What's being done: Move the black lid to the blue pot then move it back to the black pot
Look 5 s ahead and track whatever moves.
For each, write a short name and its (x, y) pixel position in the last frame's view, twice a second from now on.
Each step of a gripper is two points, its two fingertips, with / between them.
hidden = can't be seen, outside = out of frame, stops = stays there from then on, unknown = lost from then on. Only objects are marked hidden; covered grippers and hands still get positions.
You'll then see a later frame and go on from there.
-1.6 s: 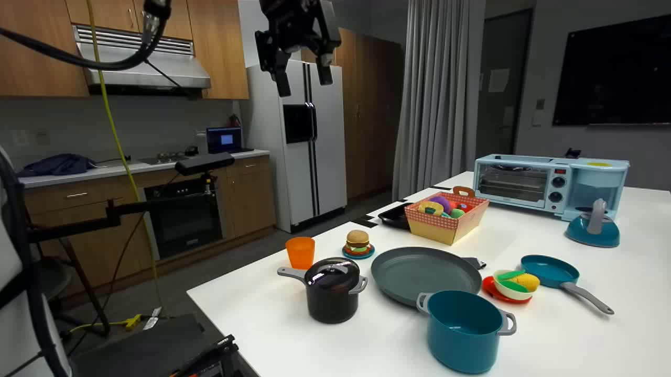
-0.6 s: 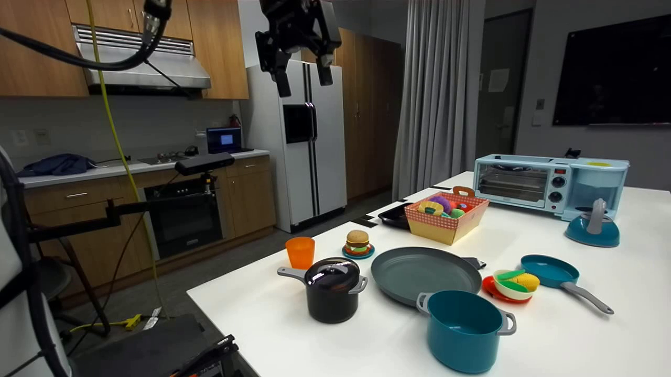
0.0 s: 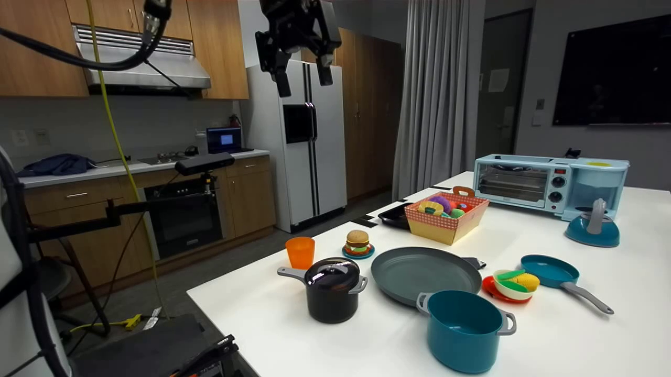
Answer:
gripper: (327, 83)/(290, 95) (327, 83)/(290, 95) (327, 85)/(290, 96) (330, 109)/(293, 117) (331, 156)/(300, 157) (324, 194)/(305, 189) (323, 223)/(316, 214) (327, 246)/(330, 232) (333, 259)/(344, 244) (339, 257)/(352, 242) (332, 259)/(348, 245)

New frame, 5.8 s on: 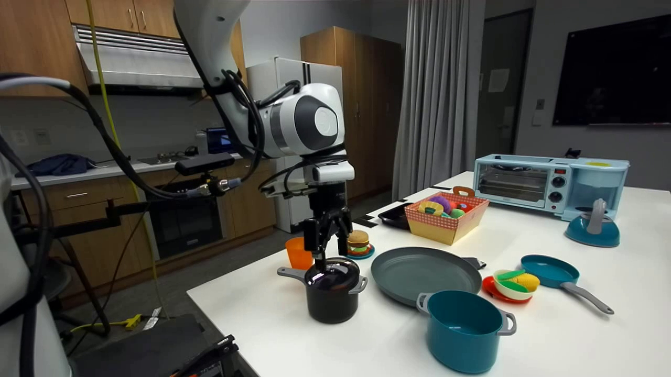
dark glass lid: (332, 273) (329, 276) (332, 275) (333, 268) (342, 253) (377, 259) (411, 270) (438, 261) (459, 256) (469, 264) (470, 266)
gripper: (323, 269)/(343, 254) (320, 280)/(338, 266) (328, 274)/(333, 269) (330, 269)/(333, 266) (336, 243)/(340, 241) (373, 252)/(376, 250) (410, 273)/(413, 270) (434, 254)/(435, 251) (457, 251)/(456, 248) (467, 262)/(465, 258) (471, 264)/(469, 261)

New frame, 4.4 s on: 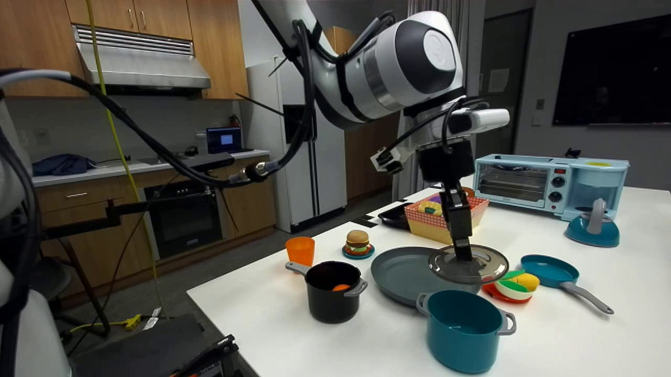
dark glass lid: (469, 264) (470, 265) (472, 267) (473, 268) (472, 268) (471, 268) (467, 276) (464, 293) (462, 300) (460, 307) (463, 309)
gripper: (466, 260)/(464, 257) (471, 264)/(469, 261) (472, 264)/(469, 261) (472, 264)/(469, 261) (471, 265)/(468, 261) (471, 265)/(468, 261) (466, 272)/(463, 268) (463, 288)/(461, 284) (456, 299)/(454, 295) (452, 307)/(450, 303) (463, 305)/(460, 301)

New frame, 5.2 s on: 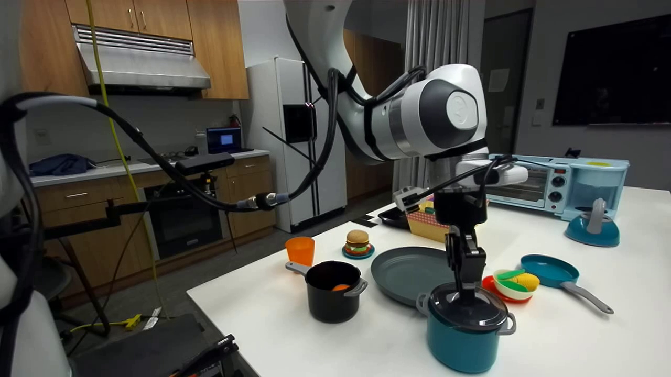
dark glass lid: (468, 308) (466, 308) (462, 310) (461, 306) (460, 301) (459, 298) (463, 301) (466, 310) (467, 311) (472, 295) (461, 258)
gripper: (468, 303)/(465, 298) (467, 303)/(464, 299) (463, 308)/(460, 303) (463, 308)/(460, 303) (466, 310)/(456, 295) (467, 309)/(453, 286) (468, 311)/(456, 291) (464, 307)/(460, 300) (465, 306)/(463, 302) (469, 290)/(467, 287) (458, 255)/(456, 252)

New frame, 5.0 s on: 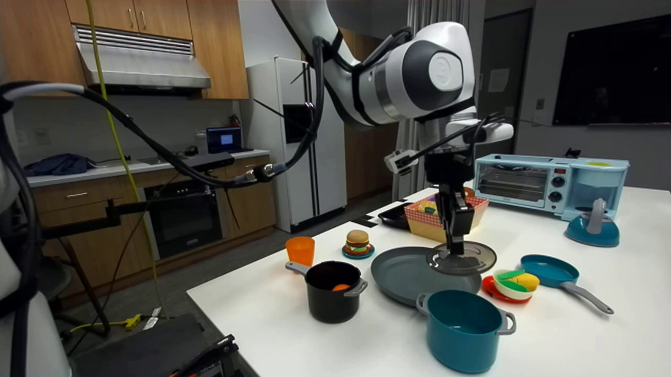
dark glass lid: (461, 258) (423, 247) (391, 244) (368, 242) (350, 248) (337, 252) (326, 260) (335, 267) (344, 274) (344, 273) (342, 267)
gripper: (458, 255)/(456, 252) (418, 243)/(417, 241) (387, 240)/(386, 238) (366, 237)/(365, 234) (347, 244)/(347, 242) (334, 246)/(335, 244) (322, 254)/(323, 252) (324, 269)/(325, 265) (338, 275)/(338, 271) (353, 266)/(353, 263) (349, 260)/(349, 257)

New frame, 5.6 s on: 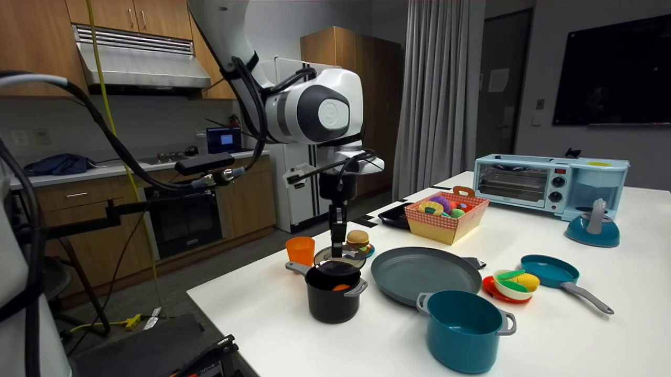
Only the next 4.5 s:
dark glass lid: (340, 261) (334, 273) (332, 279) (336, 278) (341, 278) (346, 276) (351, 274) (352, 276) stops
black pot with grey handles: (333, 292) (334, 293) (336, 293) (339, 292) (342, 291) (346, 289) stops
gripper: (338, 256)/(337, 253) (327, 274)/(327, 271) (326, 277)/(327, 274) (328, 277)/(328, 274) (338, 274)/(338, 271) (347, 270)/(346, 267) (351, 272)/(348, 264) (355, 278)/(347, 260) (359, 279)/(351, 261) (364, 276)/(356, 259)

